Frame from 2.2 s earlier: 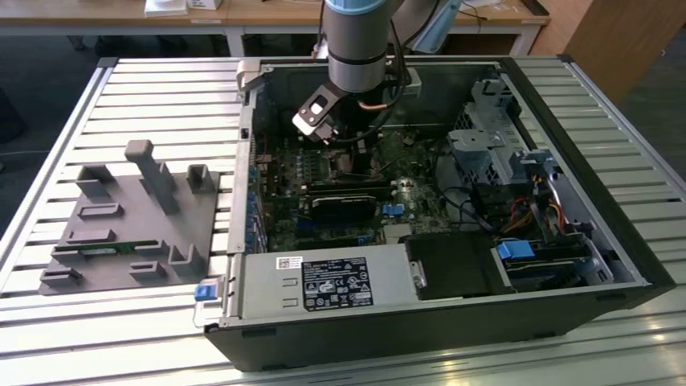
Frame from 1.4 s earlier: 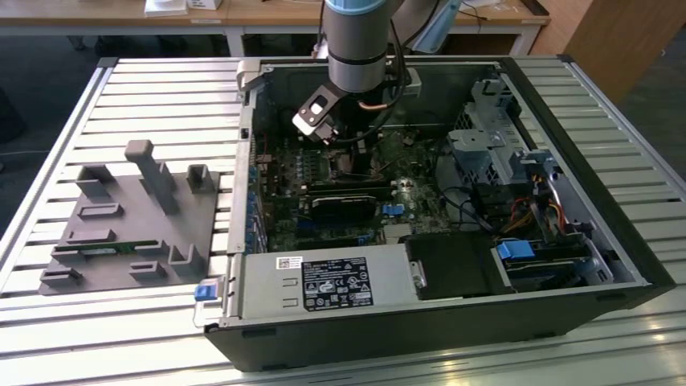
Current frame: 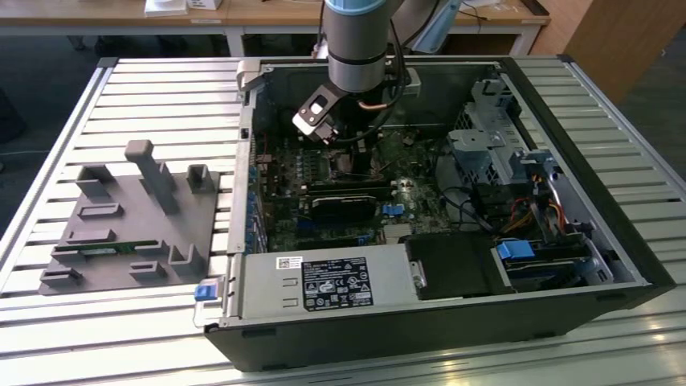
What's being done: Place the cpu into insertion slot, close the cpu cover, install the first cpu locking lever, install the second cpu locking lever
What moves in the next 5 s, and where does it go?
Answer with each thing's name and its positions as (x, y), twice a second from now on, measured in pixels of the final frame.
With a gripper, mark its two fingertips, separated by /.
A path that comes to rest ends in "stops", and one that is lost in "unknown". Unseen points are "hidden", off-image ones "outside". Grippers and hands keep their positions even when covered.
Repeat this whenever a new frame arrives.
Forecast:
gripper: (362, 193)/(357, 170) (362, 193)/(357, 170) (362, 192)/(357, 169) (362, 190)/(357, 167) (361, 185)/(357, 169) (360, 180)/(358, 174) stops

